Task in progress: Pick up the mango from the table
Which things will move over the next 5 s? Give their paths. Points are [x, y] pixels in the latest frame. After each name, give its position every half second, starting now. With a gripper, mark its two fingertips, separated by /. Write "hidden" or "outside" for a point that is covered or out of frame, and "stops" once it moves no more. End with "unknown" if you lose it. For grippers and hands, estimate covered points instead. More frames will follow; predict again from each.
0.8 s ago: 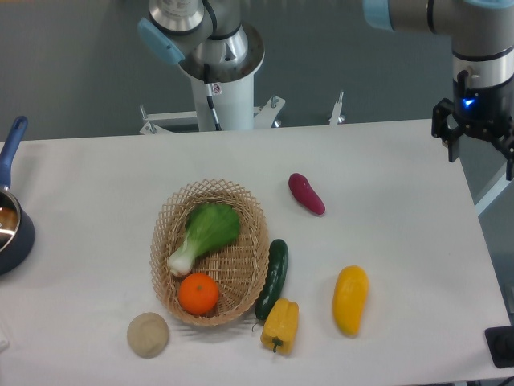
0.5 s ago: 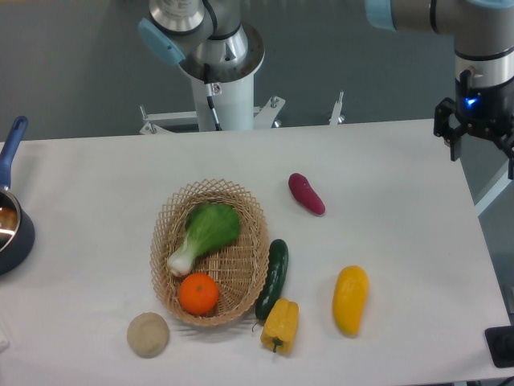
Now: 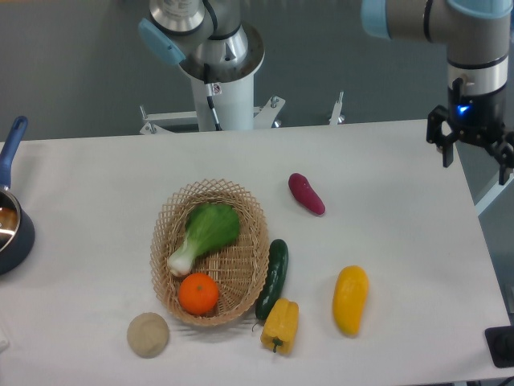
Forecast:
yellow mango: [350, 300] [350, 300] [350, 300] [350, 300] [350, 300] [350, 300] [350, 300] [350, 300] [350, 300] [370, 291] [397, 262]
gripper: [503, 179]/[452, 163] [484, 198]/[429, 186] [437, 241]/[384, 232] [399, 272]/[351, 263] [387, 285]/[341, 275] [376, 292]/[332, 281] [372, 292]/[328, 281] [370, 299]/[327, 288] [360, 299]/[336, 293] [379, 299]/[357, 293] [405, 262]/[379, 257]

